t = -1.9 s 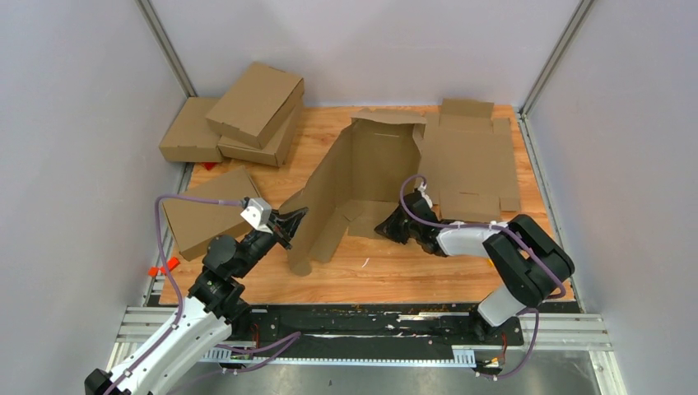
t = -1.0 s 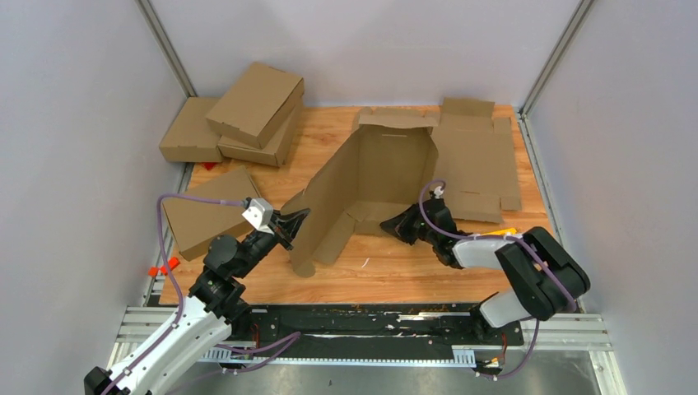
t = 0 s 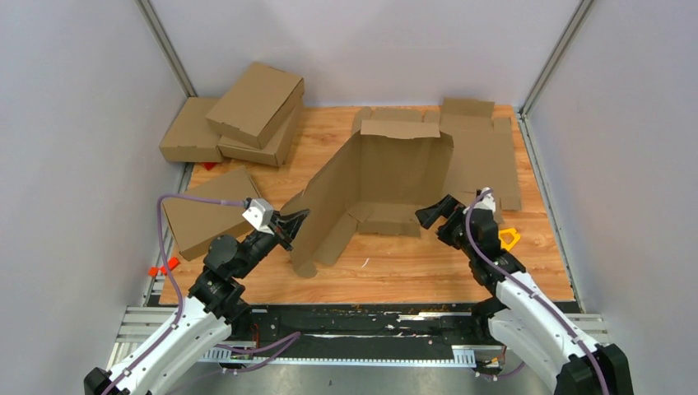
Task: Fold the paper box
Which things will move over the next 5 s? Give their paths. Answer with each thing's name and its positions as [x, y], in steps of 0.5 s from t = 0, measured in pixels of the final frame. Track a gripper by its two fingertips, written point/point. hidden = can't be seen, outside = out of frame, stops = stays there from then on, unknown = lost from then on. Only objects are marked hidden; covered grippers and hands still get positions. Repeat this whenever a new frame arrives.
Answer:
brown cardboard box blank: [370, 188] [370, 188] [370, 187] [370, 187] [367, 186] [361, 175] [355, 182] [360, 199] [363, 197] [368, 194] [364, 201]
robot's left gripper: [309, 209]/[309, 209] [309, 210]/[309, 210] [310, 210]/[310, 210] [309, 209]/[309, 209] [306, 207]/[306, 207] [305, 164]/[305, 164] [299, 185]/[299, 185] [297, 196]/[297, 196] [301, 195]/[301, 195] [320, 193]/[320, 193] [294, 210]/[307, 217]
robot's right gripper: [417, 212]/[439, 226] [412, 211]/[429, 231] [408, 203]/[424, 222] [418, 200]/[439, 215] [436, 164]/[461, 171] [433, 166]/[434, 166] [434, 157]/[461, 165] [422, 159]/[439, 159] [429, 179]/[431, 179] [438, 167]/[439, 167] [433, 185]/[435, 185]

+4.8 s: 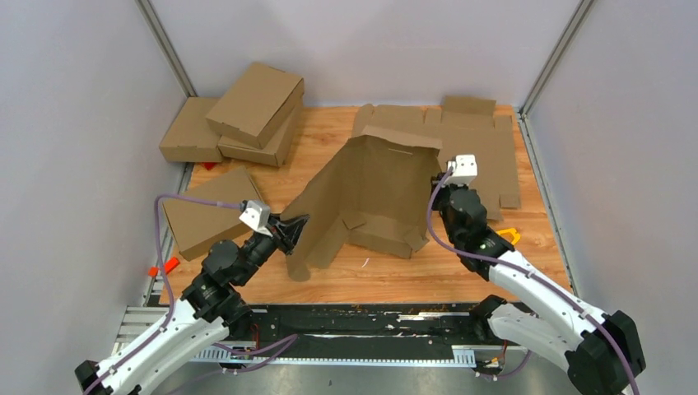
brown cardboard box blank: [368, 200] [357, 205] [352, 206] [350, 206] [347, 206] [345, 205] stops
robot's left gripper: [304, 211]/[309, 214] [256, 191]/[288, 198] [302, 153]/[328, 167] [313, 135]/[333, 142] [336, 146]/[345, 149] [339, 151]/[347, 153] stops
robot's right gripper: [433, 178]/[435, 178] [431, 186]/[432, 186] [429, 186]/[430, 186] [427, 185]/[428, 184] [424, 184]/[426, 183] [413, 191]/[432, 186] [416, 189]/[444, 184] [430, 162]/[461, 160] [436, 154]/[459, 155] [428, 176]/[445, 176] [423, 178]/[434, 176]

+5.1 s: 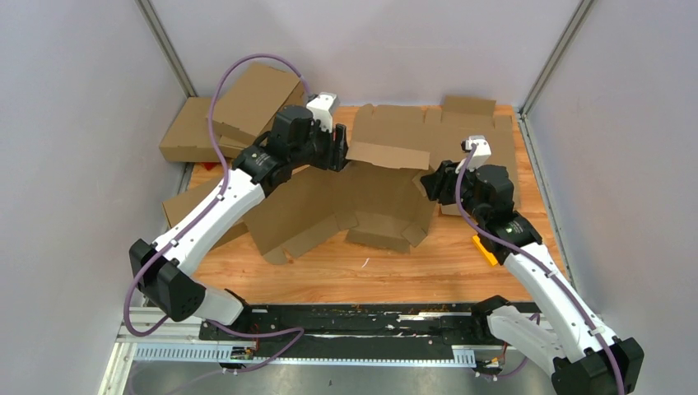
brown cardboard box blank: [341, 203] [339, 200] [339, 200] [342, 200] [346, 199] [349, 198] [354, 197] [359, 192] [361, 192] stops
robot's left gripper: [335, 151]/[353, 156] [300, 127]/[333, 138] [283, 152]/[314, 168] [304, 174]/[306, 175] [315, 173]/[319, 174] [318, 172]/[323, 174] [319, 173]/[324, 174] [320, 173]/[324, 174] stops
robot's right gripper: [423, 178]/[434, 176] [422, 178]/[433, 176] [421, 178]/[432, 176] [413, 177]/[428, 175] [414, 173]/[428, 176] [419, 172]/[432, 181] [437, 161]/[446, 177] [432, 141]/[439, 158] [472, 123]/[482, 141] [441, 122]/[442, 144] [419, 127]/[422, 146]

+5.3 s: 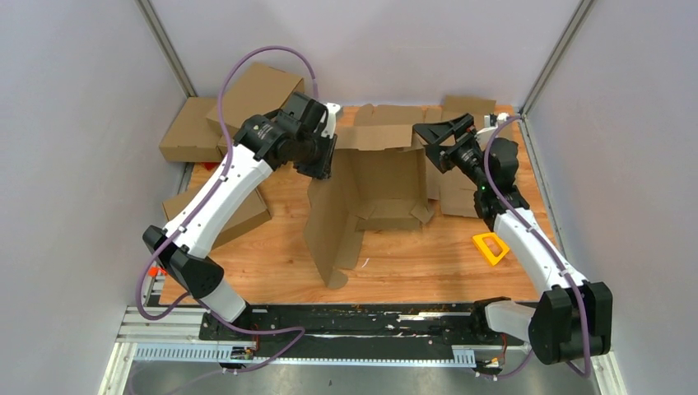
robot's left gripper: [326, 176]/[331, 177] [327, 175]/[331, 176] [333, 175]/[336, 177] [337, 176]/[341, 178] [340, 174]/[346, 177] [341, 174]/[348, 178] [341, 175]/[348, 178] [339, 174]/[346, 177] [339, 173]/[347, 176] [337, 175]/[344, 178] [327, 183]/[335, 187]
robot's right gripper: [415, 125]/[422, 144] [409, 130]/[420, 143] [409, 136]/[418, 146] [412, 139]/[418, 145] [409, 140]/[421, 148] [406, 139]/[422, 146] [407, 140]/[427, 145] [432, 117]/[455, 124] [417, 111]/[434, 121] [396, 128]/[412, 136] [399, 145]/[413, 152]

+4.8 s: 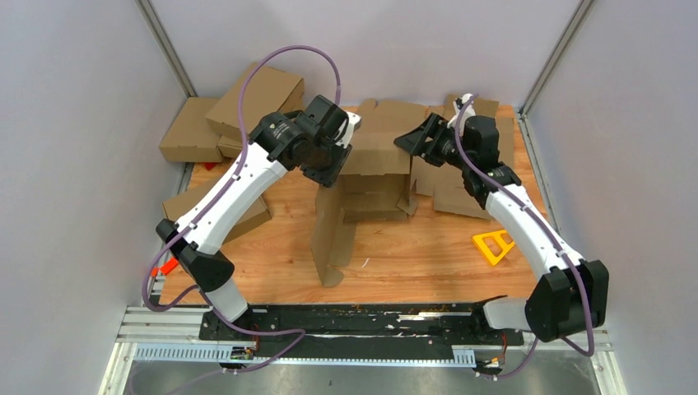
brown cardboard box blank: [358, 194] [354, 204] [354, 204] [354, 204] [354, 204] [348, 201] [336, 194] [326, 189] [323, 186] [319, 185] [313, 185]
robot's left gripper: [328, 181]/[335, 185] [324, 181]/[339, 189] [320, 147]/[344, 171] [361, 143]/[368, 177] [371, 149]/[372, 178] [369, 147]/[370, 168] [367, 145]/[367, 155] [366, 142]/[368, 167] [365, 147]/[367, 170] [365, 152]/[367, 173] [366, 144]/[375, 177]
robot's right gripper: [397, 139]/[411, 147] [399, 149]/[412, 155] [398, 149]/[411, 155] [396, 148]/[409, 154] [396, 148]/[408, 154] [395, 148]/[407, 154] [394, 150]/[406, 157] [394, 143]/[408, 150] [398, 93]/[421, 103] [375, 131]/[395, 140] [377, 138]/[396, 145]

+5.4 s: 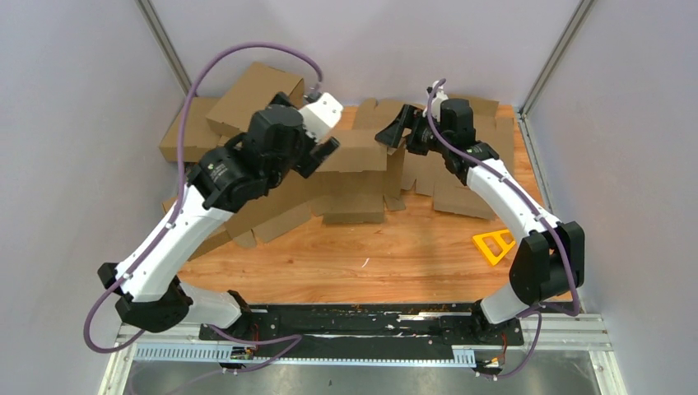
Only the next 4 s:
brown cardboard box blank: [309, 185] [309, 185] [309, 185] [315, 190] [326, 191] [326, 192] [330, 192] [342, 190] [347, 189]
robot's left gripper: [283, 121]/[314, 148] [253, 128]/[284, 149] [261, 140]/[285, 156] [281, 150]/[281, 150] [297, 156]/[297, 156] [291, 158]/[293, 158] [299, 164]/[300, 165] [323, 163]/[324, 164] [329, 162]/[330, 162]

